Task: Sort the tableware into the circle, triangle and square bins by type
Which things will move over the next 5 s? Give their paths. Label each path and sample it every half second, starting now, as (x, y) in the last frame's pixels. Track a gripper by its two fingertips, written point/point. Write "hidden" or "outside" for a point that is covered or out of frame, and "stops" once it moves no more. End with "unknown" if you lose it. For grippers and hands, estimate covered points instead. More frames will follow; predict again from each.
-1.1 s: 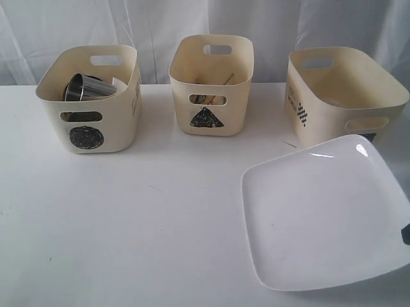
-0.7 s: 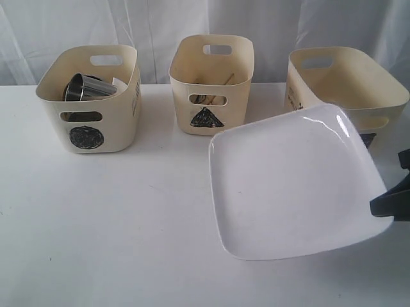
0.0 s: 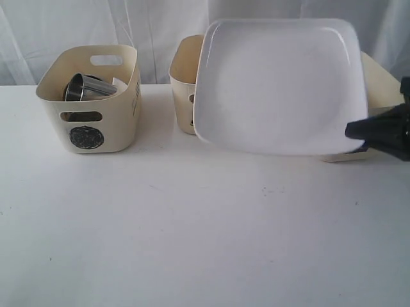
white square plate: (280, 86) (337, 1) (375, 19) (370, 61) (359, 75) (354, 81) stops
robot's right gripper: (347, 126)/(348, 128) outside outside outside (396, 59)/outside outside outside (371, 104)/(371, 104) outside outside outside

